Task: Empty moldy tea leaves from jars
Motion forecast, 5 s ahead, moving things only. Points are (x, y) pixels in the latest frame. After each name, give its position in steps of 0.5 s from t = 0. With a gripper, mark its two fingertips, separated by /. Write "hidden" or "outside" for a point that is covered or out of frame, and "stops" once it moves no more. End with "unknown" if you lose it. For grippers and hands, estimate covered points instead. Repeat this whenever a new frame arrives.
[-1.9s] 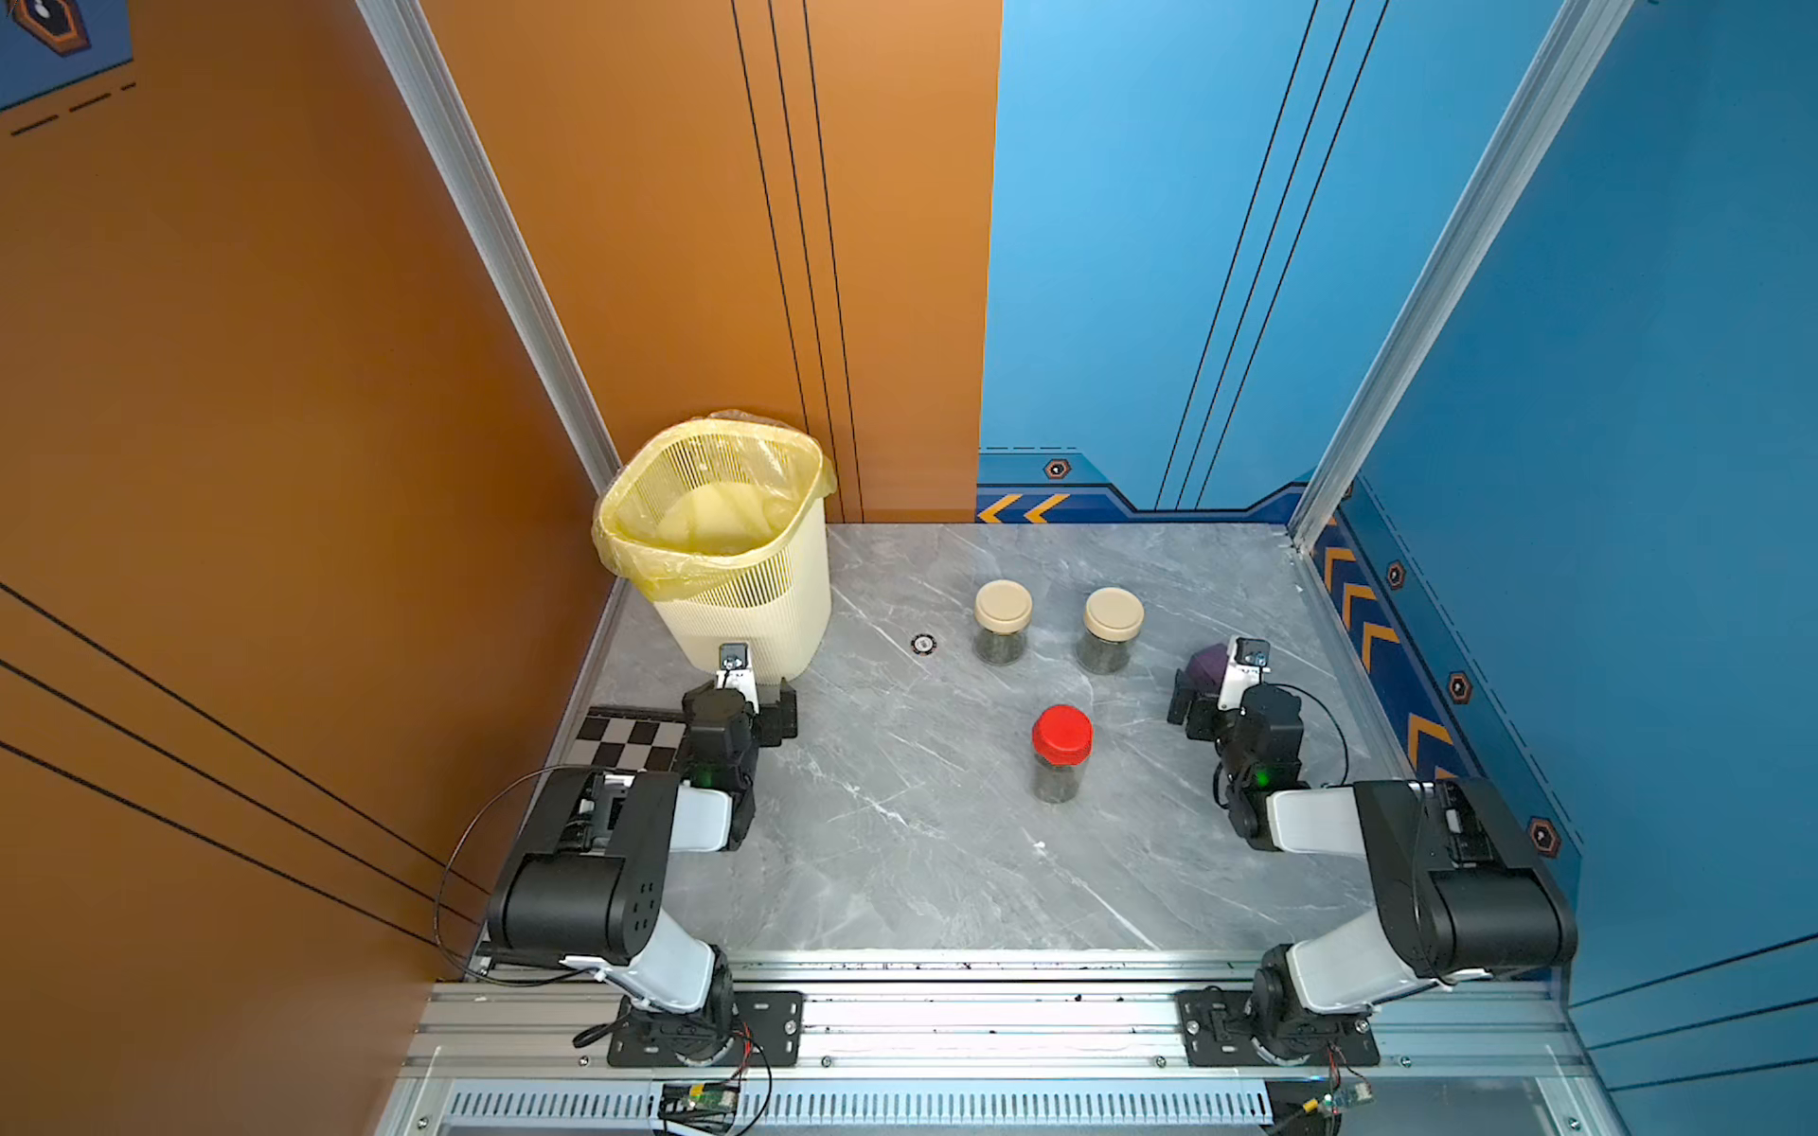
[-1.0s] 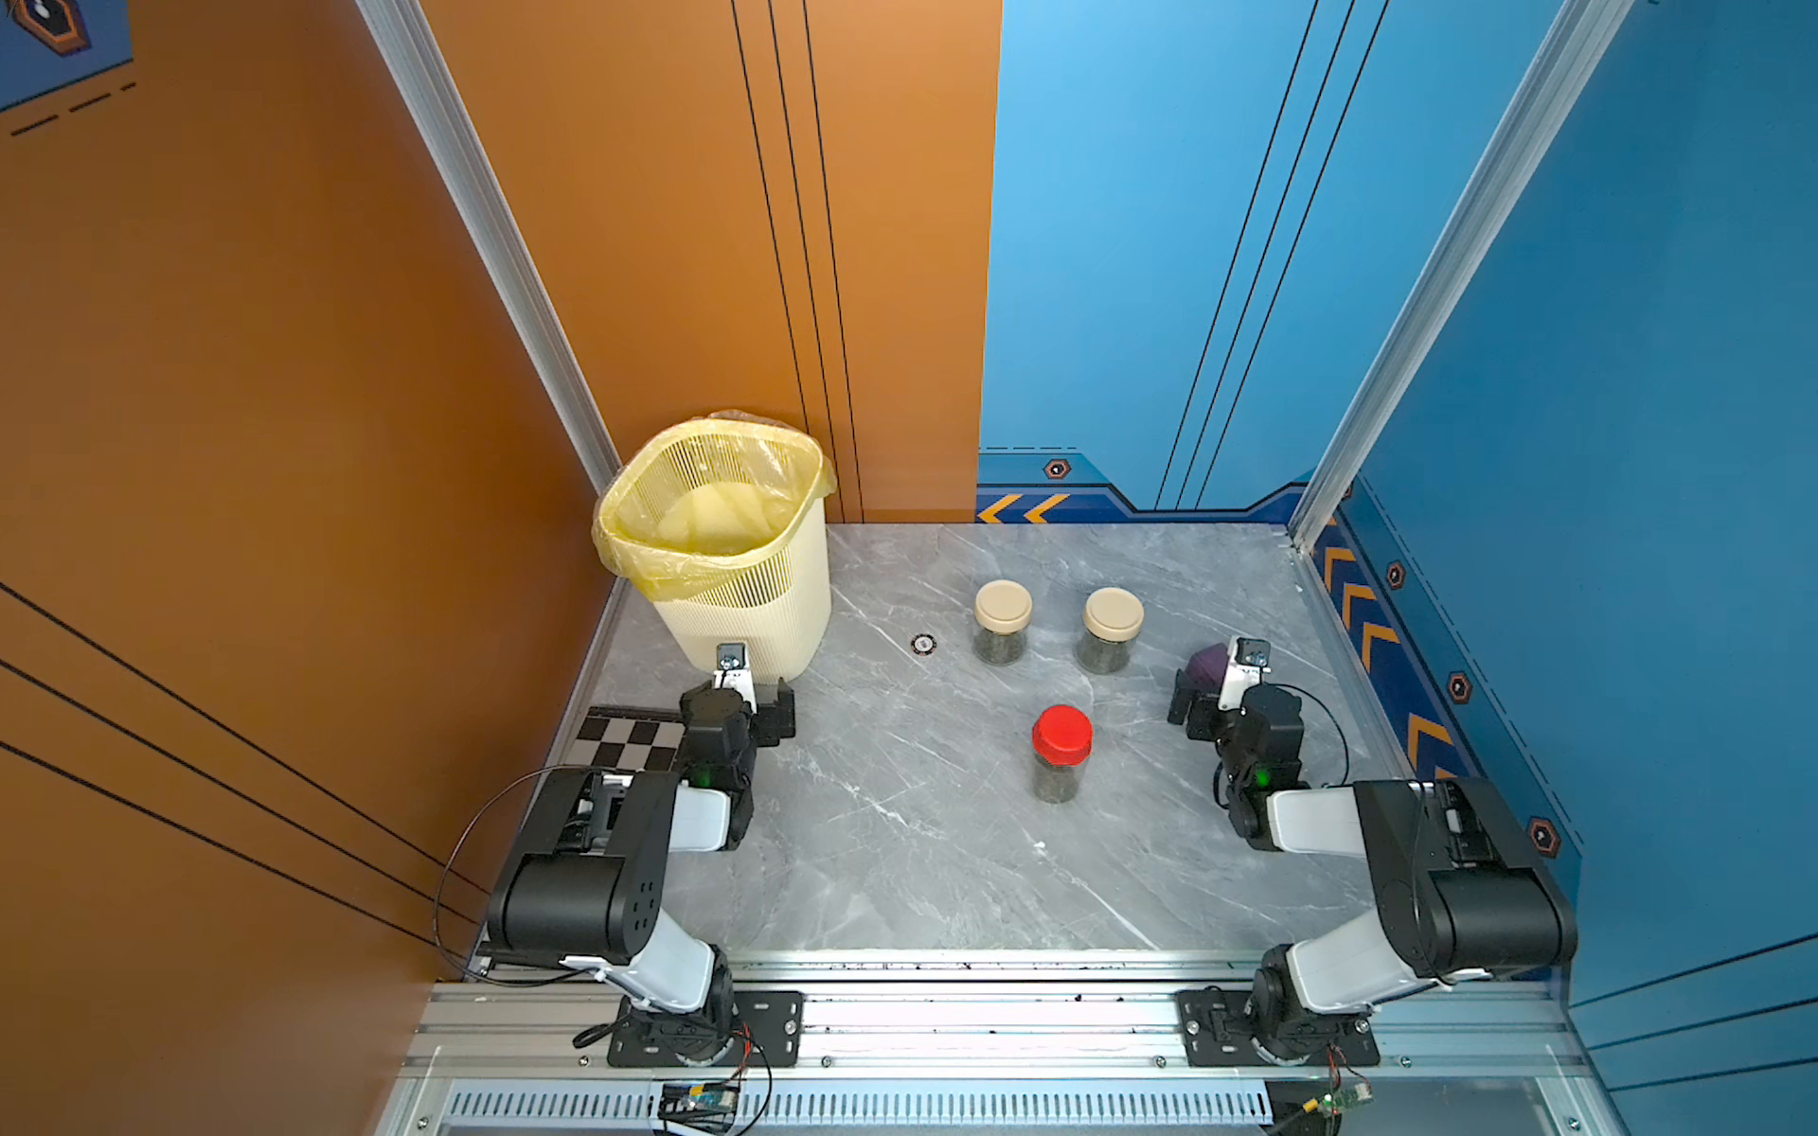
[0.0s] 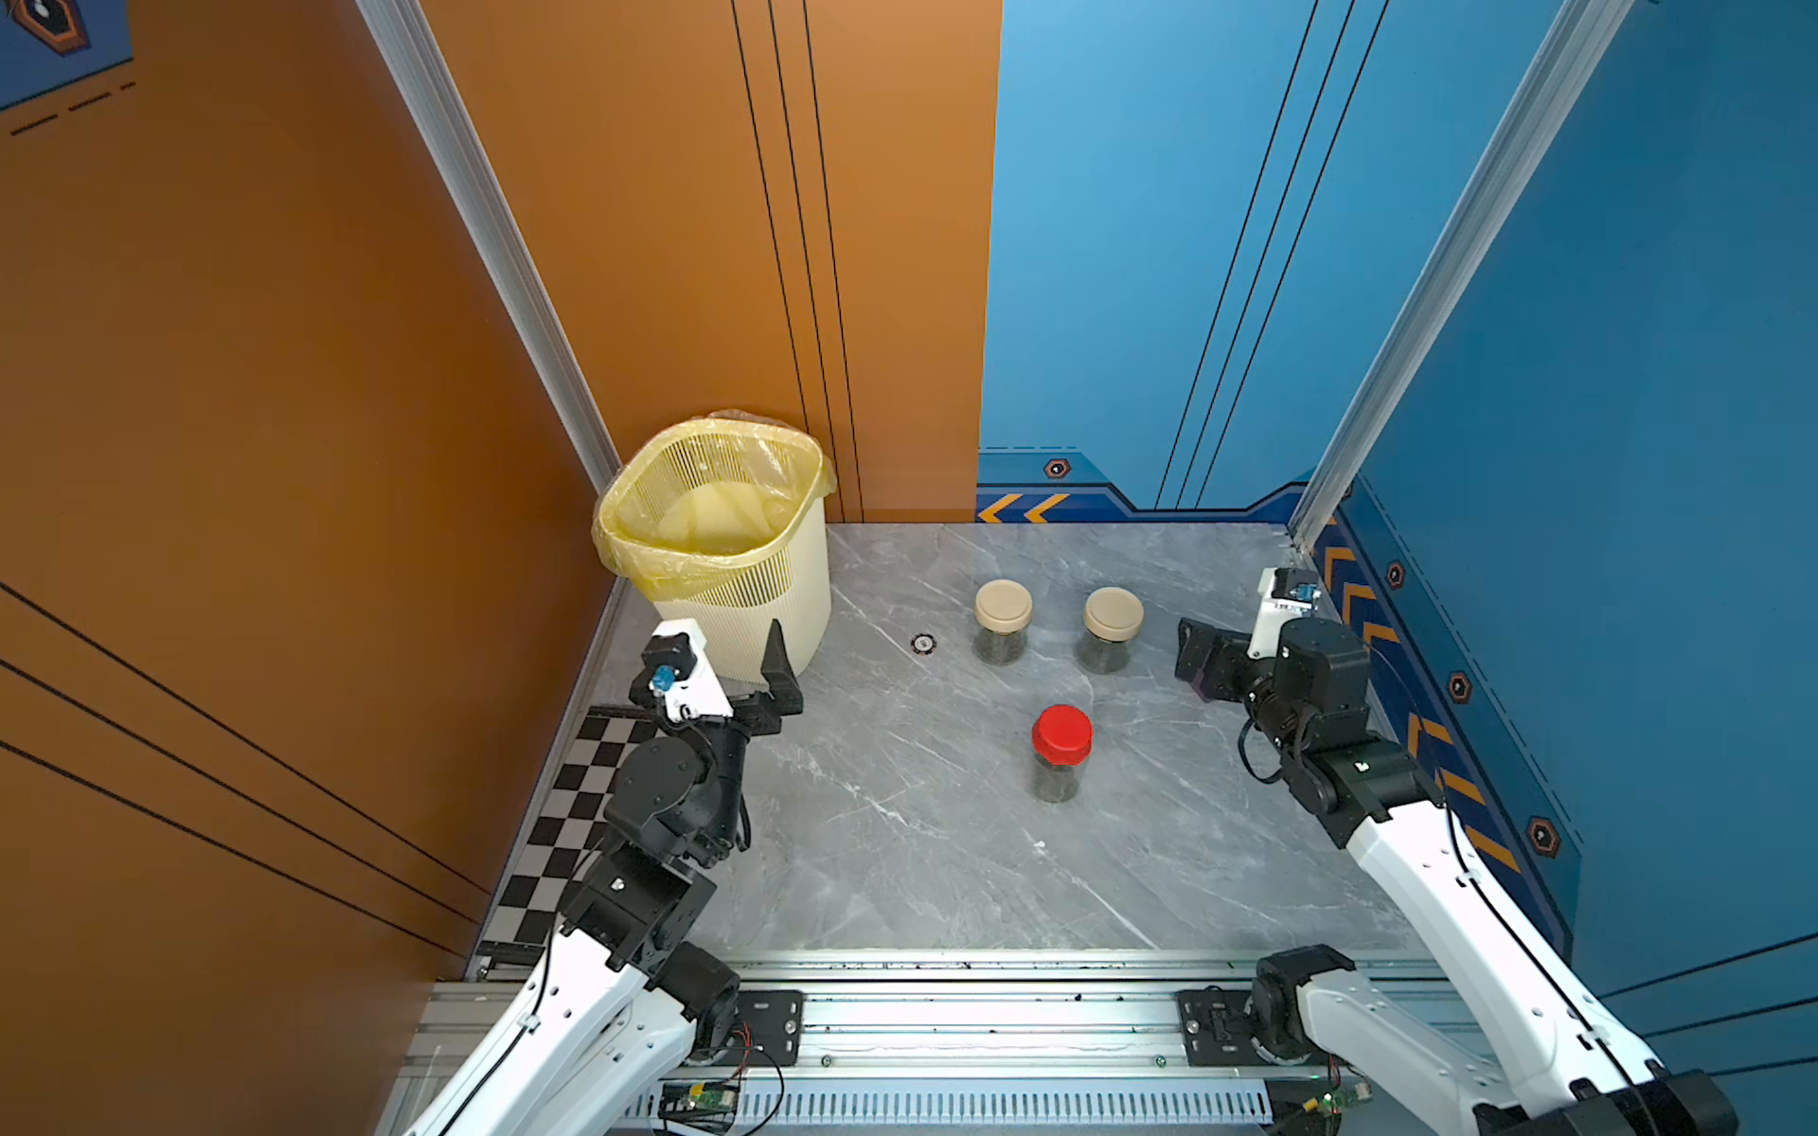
cream bin with yellow liner: (727, 548) (727, 548) (727, 548) (727, 548) (727, 550) (723, 555) (743, 565) (795, 609) (813, 637) (825, 634) (837, 624)
robot's left gripper: (689, 634)/(780, 625) (656, 594)/(749, 575) (731, 536)/(814, 526) (763, 521)/(828, 521) (788, 528)/(814, 531) (799, 524)/(805, 525) (822, 532)/(828, 534) (869, 574)/(875, 576) (903, 625)/(910, 627) (934, 601)/(941, 602) (949, 589)/(955, 590)
robot's right gripper: (1181, 624)/(1259, 637) (1125, 665)/(1200, 665) (1127, 661)/(1200, 665) (1137, 676)/(1207, 685) (1135, 676)/(1202, 689) stops

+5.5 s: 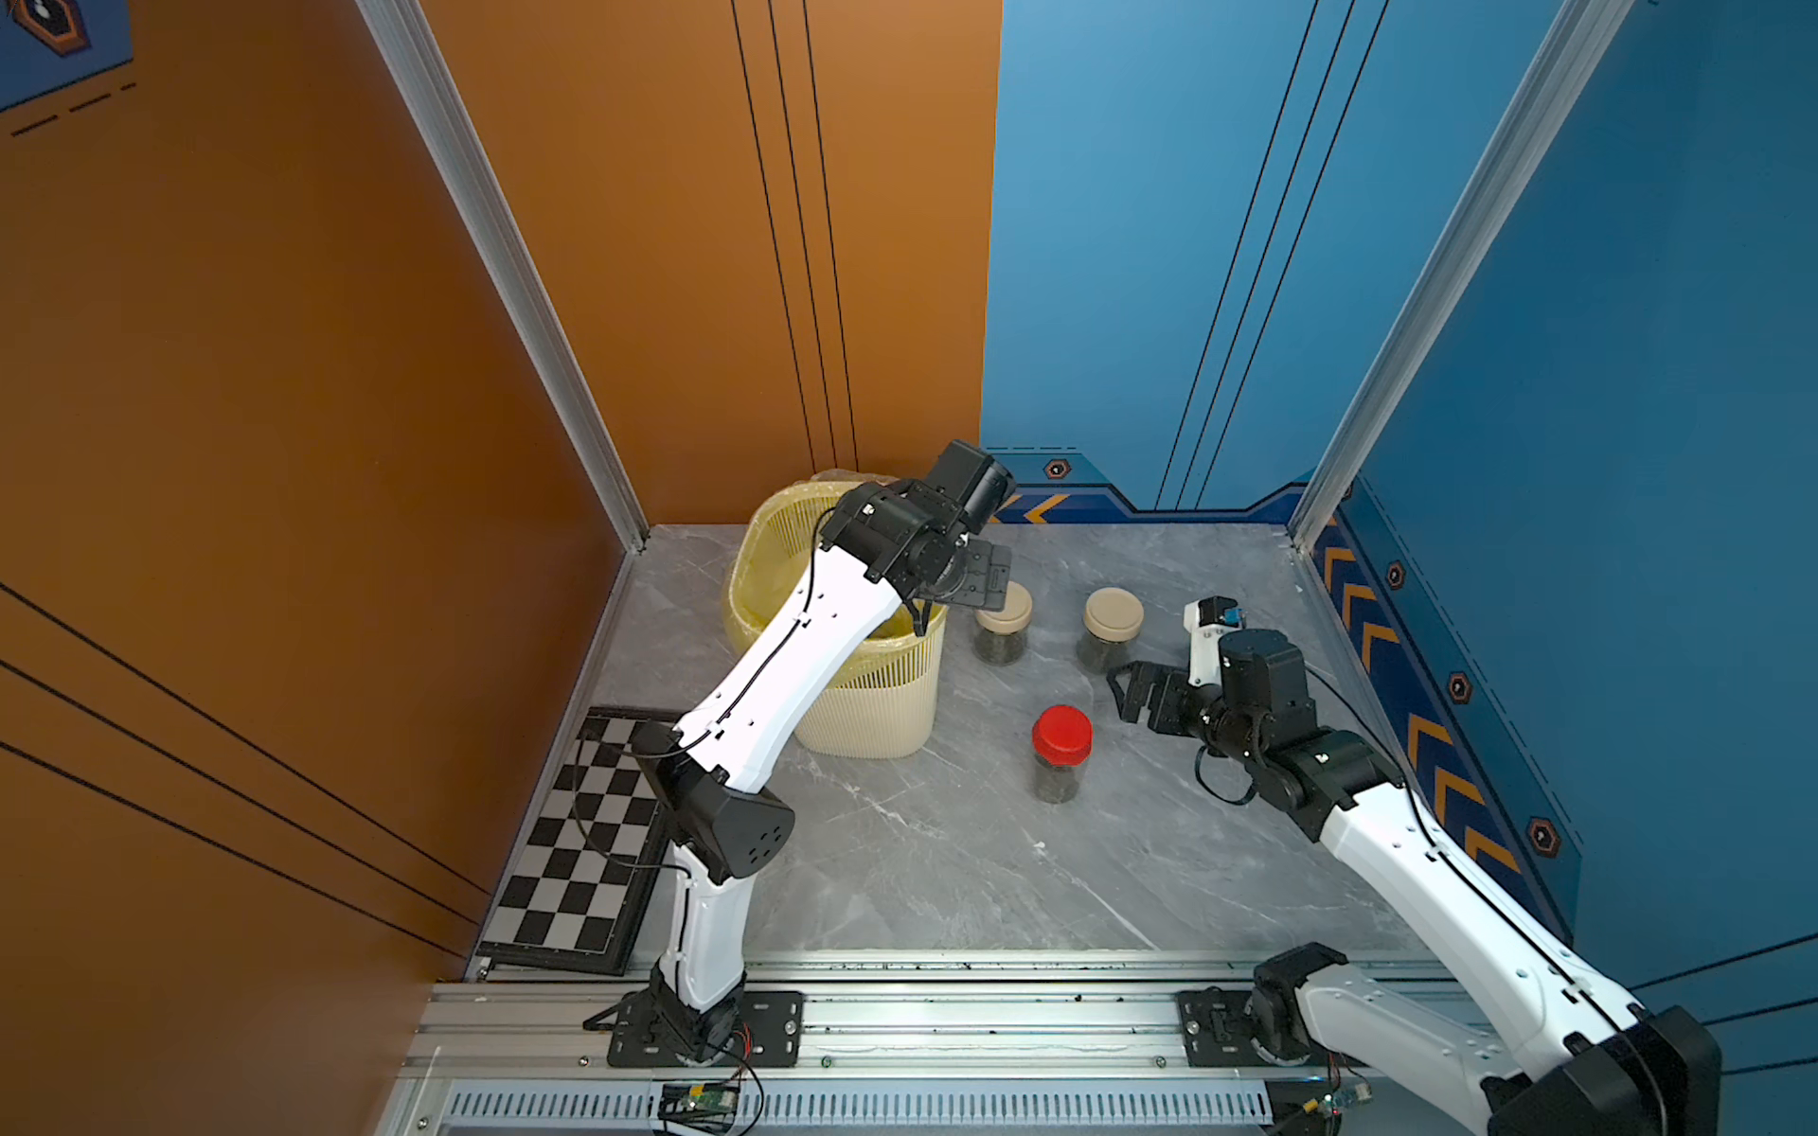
clear jar of tea leaves: (1000, 630) (1000, 630) (1000, 630) (1000, 630) (1000, 630) (1000, 630) (1000, 630) (1007, 622) (1035, 603) (1091, 665) (1096, 691)
beige jar lid: (1003, 605) (1003, 605) hidden hidden hidden hidden hidden hidden hidden hidden (1114, 662)
robot's left gripper: (907, 571)/(988, 581) (747, 607)/(841, 603) (727, 749)/(811, 747) (762, 760)/(840, 763) (772, 749)/(848, 754) (778, 746)/(854, 752) (794, 748)/(868, 760) (837, 761)/(909, 792) (902, 755)/(972, 804) (985, 739)/(1047, 807) (1025, 710)/(1079, 781)
robot's right gripper: (1109, 674)/(1176, 685) (1037, 609)/(1103, 610) (970, 617)/(1035, 605) (969, 623)/(1032, 610) (970, 617)/(1032, 606) (974, 617)/(1027, 608) (974, 617)/(1027, 607) (978, 605)/(1033, 597) (1008, 581)/(1069, 574) (1075, 646)/(1139, 640) (1079, 665)/(1137, 667)

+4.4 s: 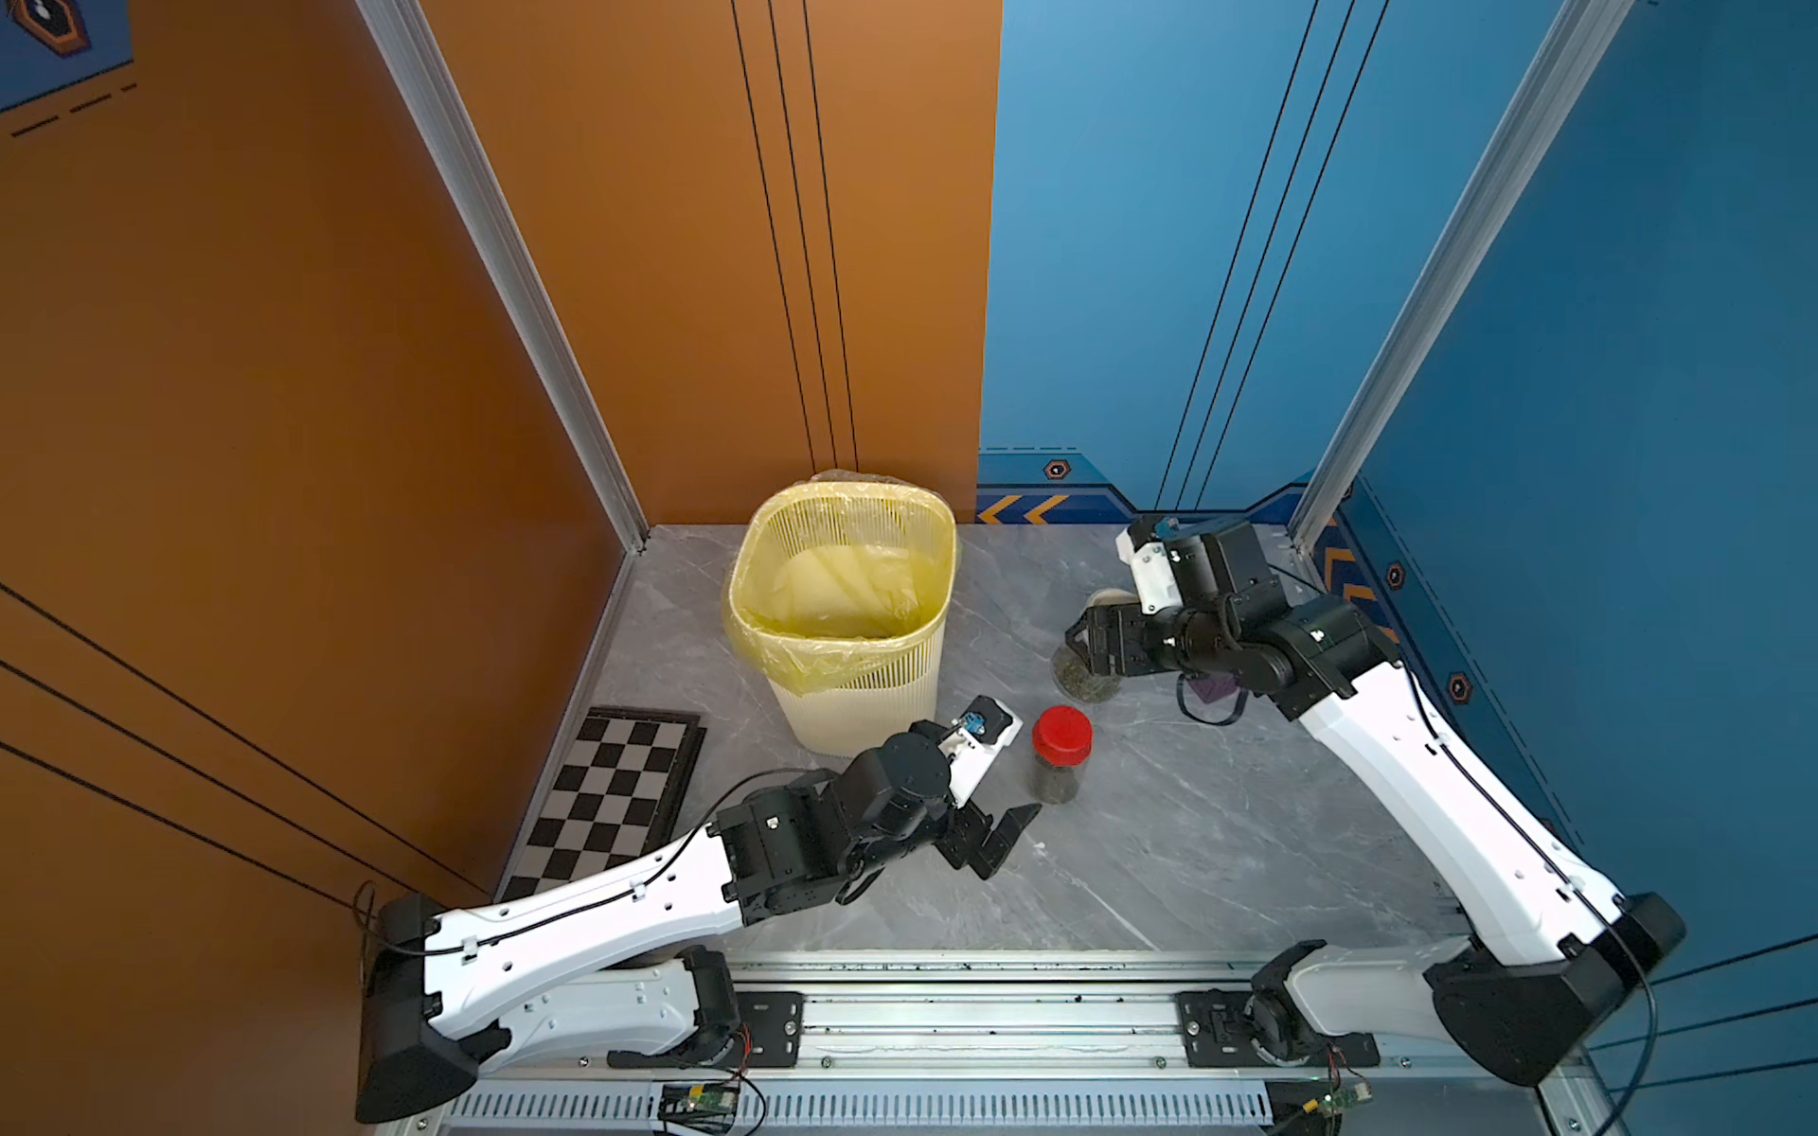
clear jar of tea leaves: (1091, 662) (1095, 687) (1090, 698) (1080, 701) (1075, 701) (1068, 705) (1058, 713) stops
robot's left gripper: (973, 743)/(1036, 809) (1025, 717)/(1079, 790) (1048, 681)/(1096, 751) (1056, 672)/(1098, 739) (1059, 667)/(1099, 736) (1054, 673)/(1094, 741) (1046, 683)/(1086, 749) stops
robot's right gripper: (1070, 636)/(1134, 630) (1079, 666)/(1138, 666) (1075, 666)/(1127, 676) (1065, 666)/(1113, 679) (1061, 664)/(1107, 680) (1053, 668)/(1099, 684) (1044, 679)/(1092, 691) stops

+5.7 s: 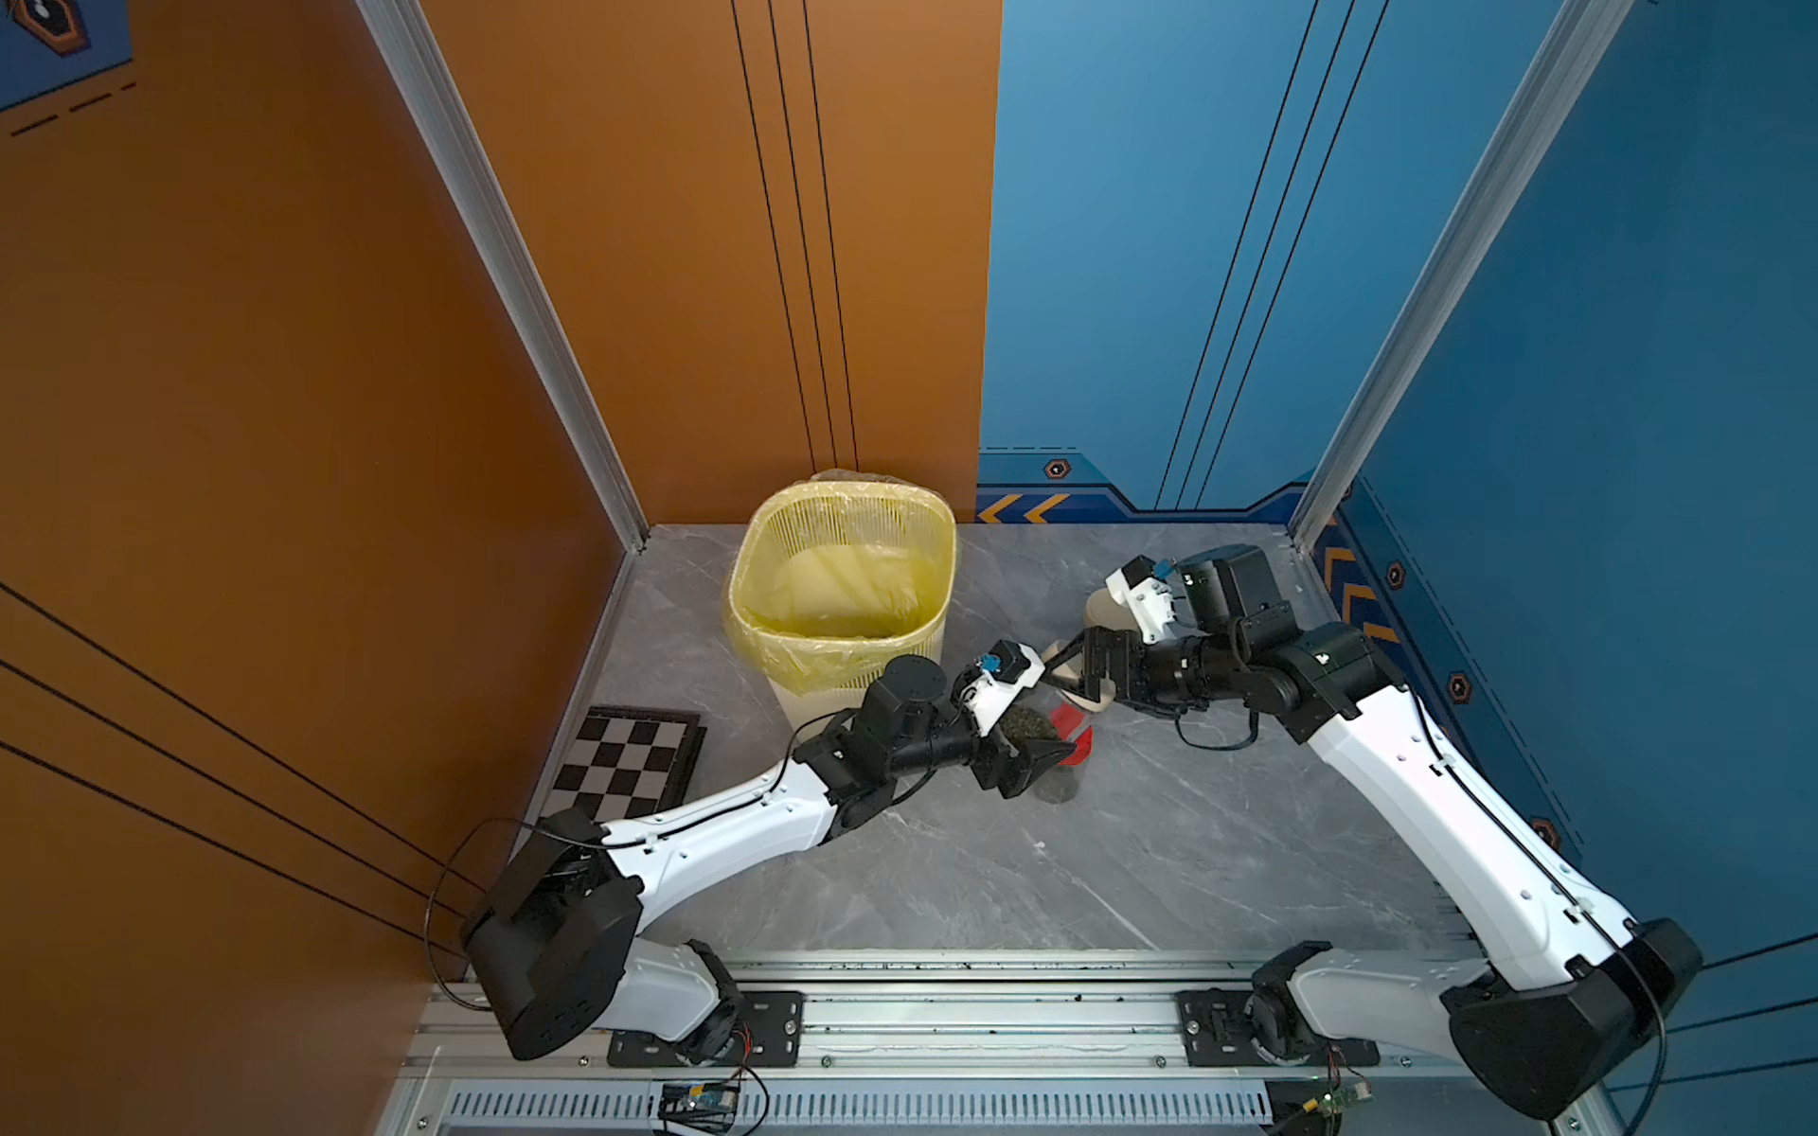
beige jar lid: (1080, 673) (1080, 675) (1077, 676) (1069, 674) (1062, 669) (1058, 665) (1061, 663) (1094, 651) (1153, 653) hidden hidden
robot's left gripper: (1033, 688)/(1071, 745) (1033, 690)/(1070, 746) (1032, 692)/(1070, 749) (1026, 696)/(1064, 752) (1018, 691)/(1057, 746) (1014, 689)/(1053, 745) (1010, 690)/(1049, 748) (1011, 679)/(1049, 740) (1003, 678)/(1041, 741) (993, 692)/(1031, 755) (992, 707)/(1030, 774)
robot's right gripper: (1042, 674)/(1098, 690) (1046, 674)/(1096, 688) (1048, 678)/(1095, 687) (1042, 681)/(1082, 686) (1039, 674)/(1070, 676) (1038, 671)/(1065, 672) (1044, 669)/(1067, 671) (1067, 649)/(1090, 657) (1137, 667)/(1185, 690) (1142, 736)/(1204, 753) (1131, 747)/(1192, 760)

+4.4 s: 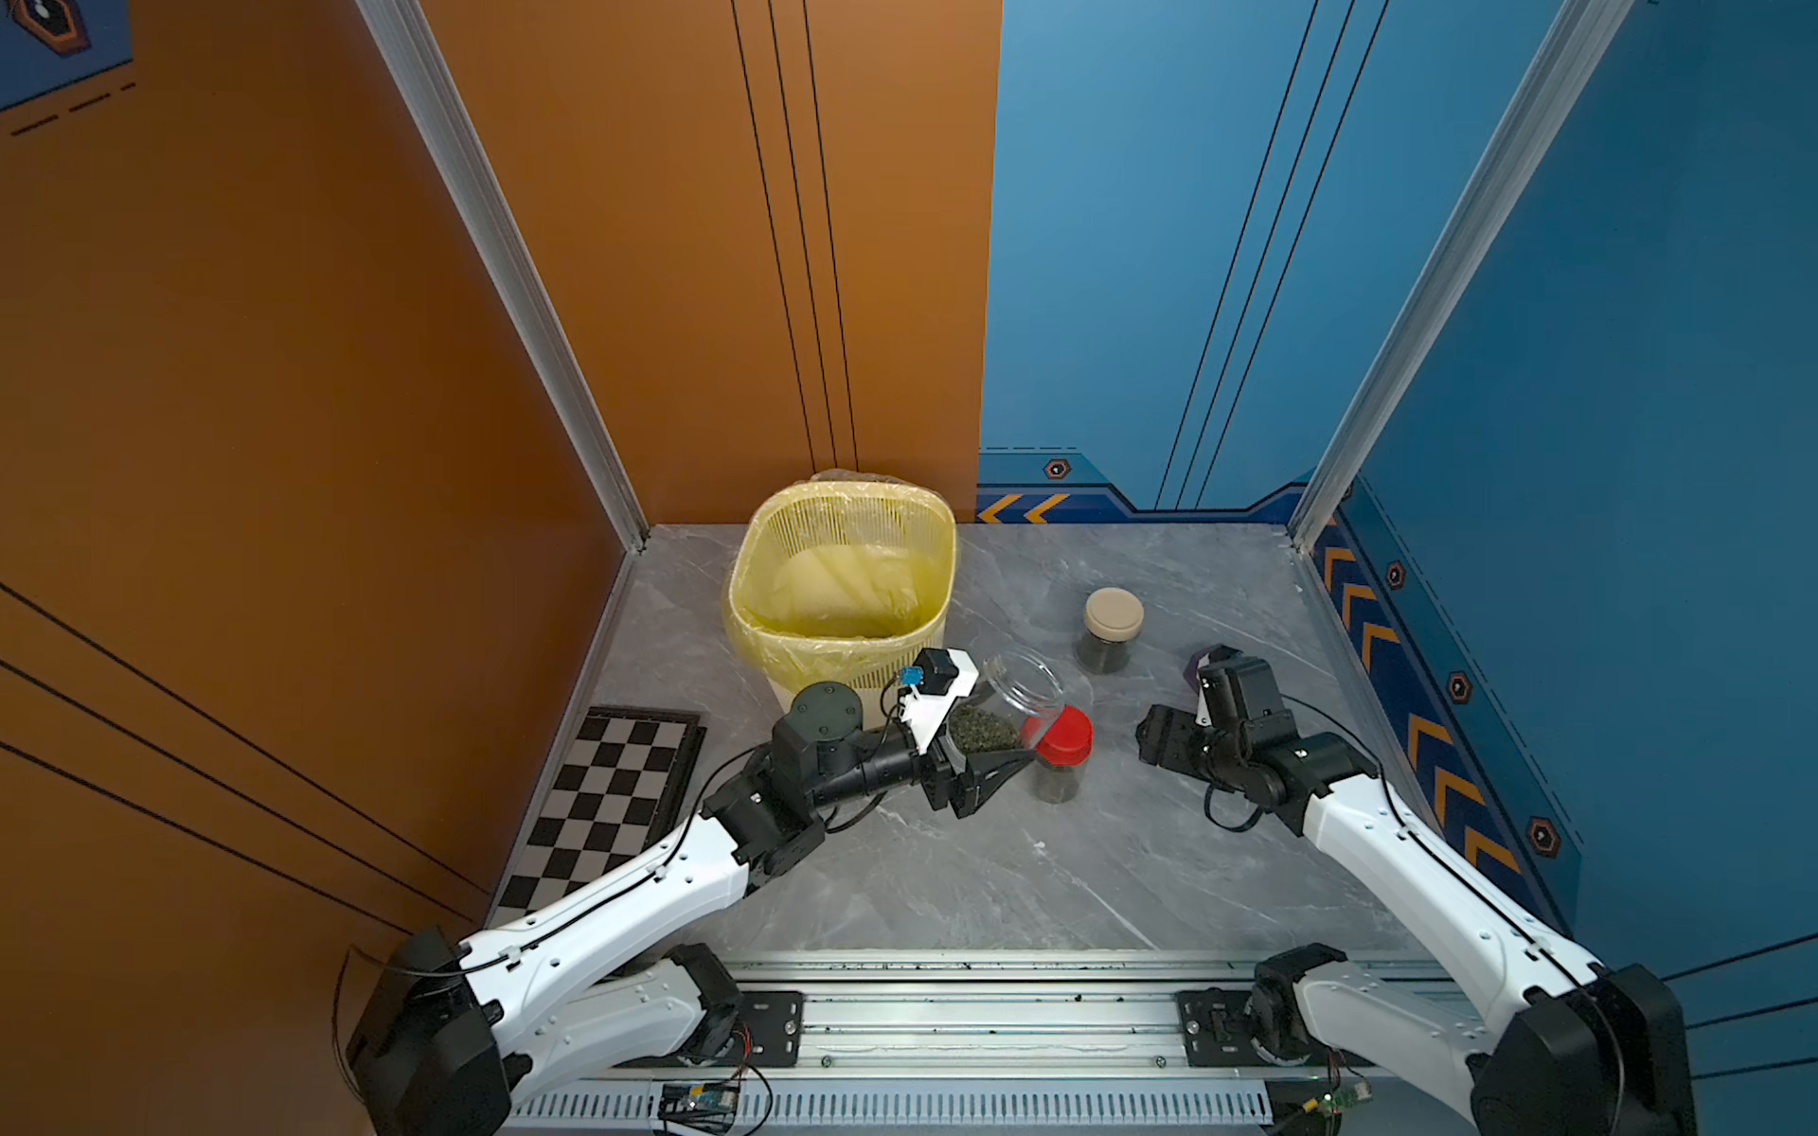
clear jar of tea leaves: (1011, 713) (1009, 725) (999, 734) (984, 740) (957, 712) (918, 665) (857, 619) (816, 583) (810, 566) (818, 558) (825, 555)
robot's left gripper: (994, 690)/(1032, 754) (991, 704)/(1028, 771) (993, 716)/(1032, 786) (971, 722)/(1014, 790) (947, 699)/(999, 762) (896, 653)/(961, 700) (815, 616)/(888, 637) (795, 595)/(864, 602) (791, 584)/(852, 583) (804, 568)/(861, 567) (812, 573)/(867, 574)
robot's right gripper: (1141, 732)/(1202, 750) (1135, 745)/(1197, 759) (1120, 749)/(1186, 763) (1116, 741)/(1186, 757) (1140, 711)/(1210, 732) (1134, 716)/(1202, 735) (1137, 689)/(1204, 706) (1084, 576)/(1136, 591) (936, 474)/(966, 503) (874, 469)/(900, 497) (844, 487)/(873, 513)

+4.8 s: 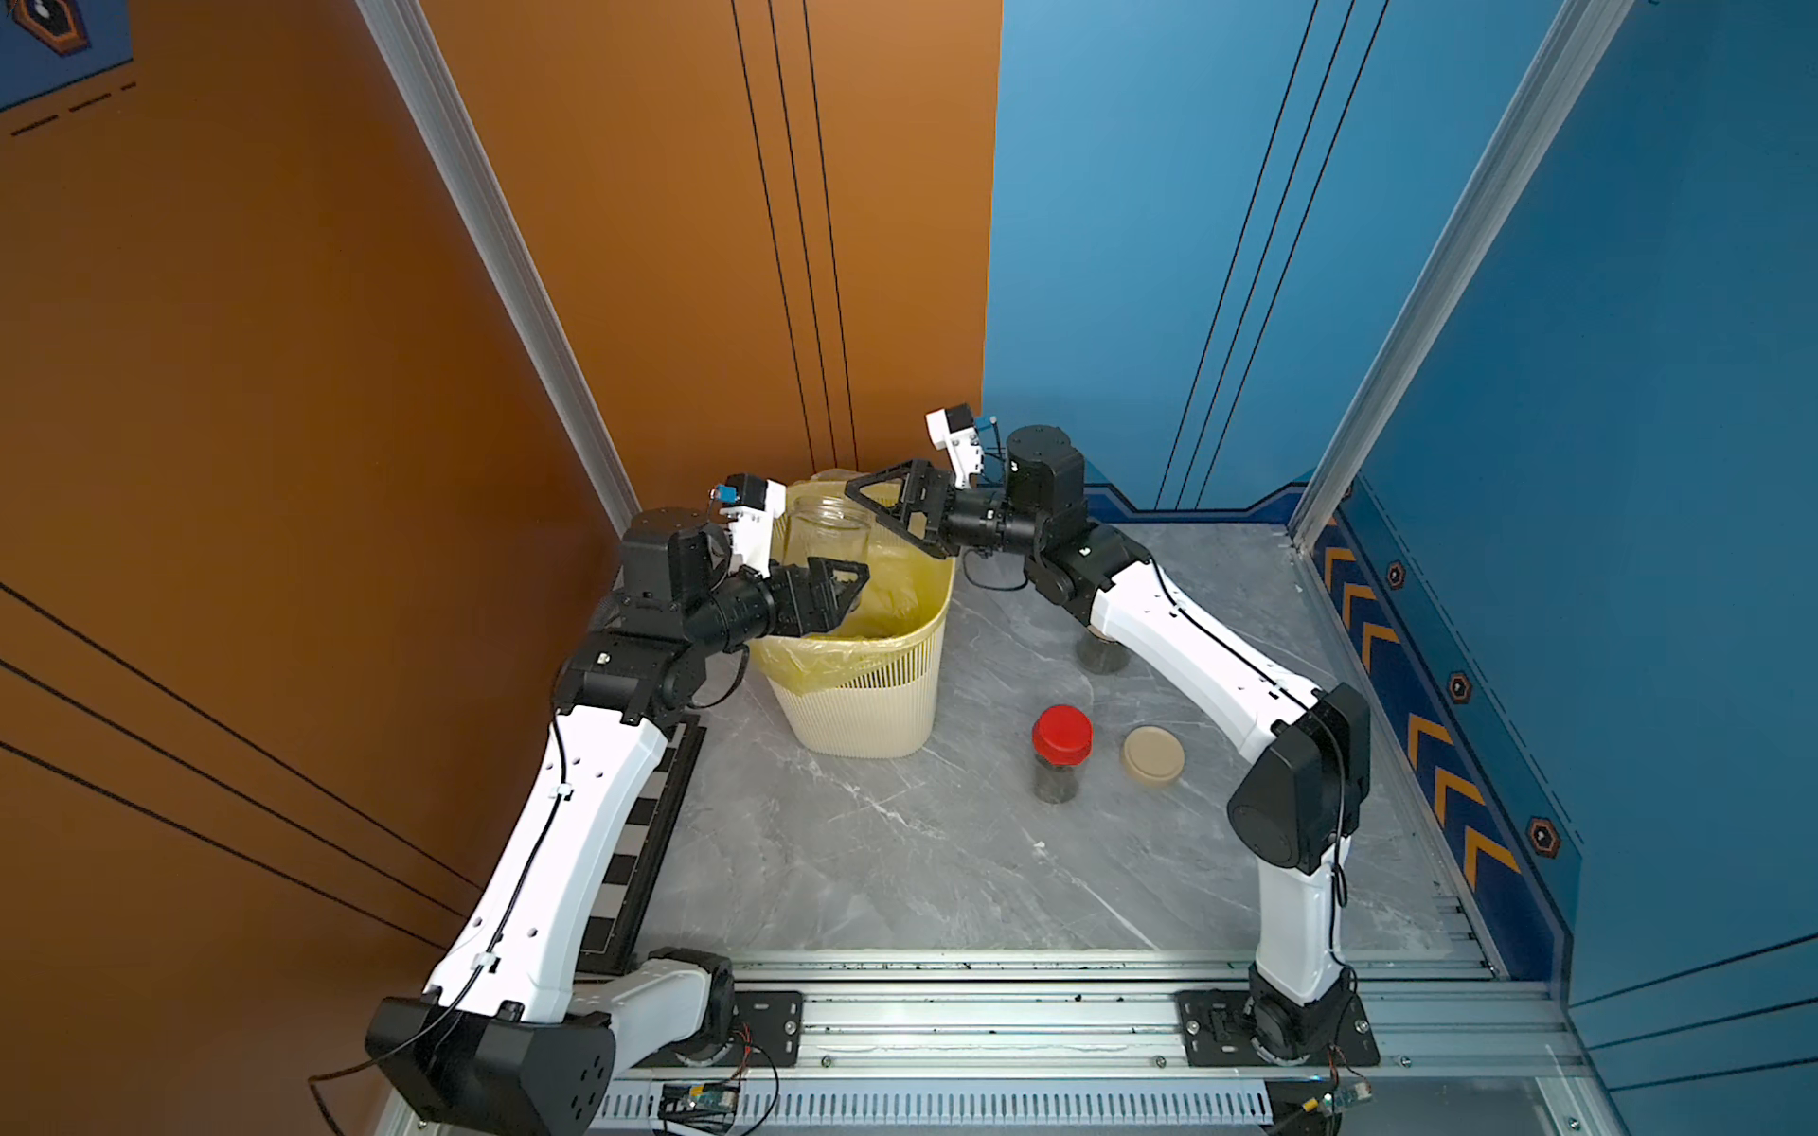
robot's left gripper: (809, 572)/(865, 572) (814, 575)/(869, 577) (819, 581)/(873, 582) (822, 581)/(876, 582) (827, 581)/(881, 583) (831, 581)/(885, 585) (826, 571)/(887, 593) (826, 574)/(893, 608) (812, 552)/(887, 584) (807, 540)/(883, 570) (808, 534)/(884, 561)
robot's right gripper: (848, 488)/(877, 515) (840, 490)/(871, 513) (836, 509)/(868, 531) (829, 525)/(864, 541) (830, 532)/(866, 544) (831, 531)/(862, 546) (833, 516)/(862, 538) (838, 499)/(863, 536) stops

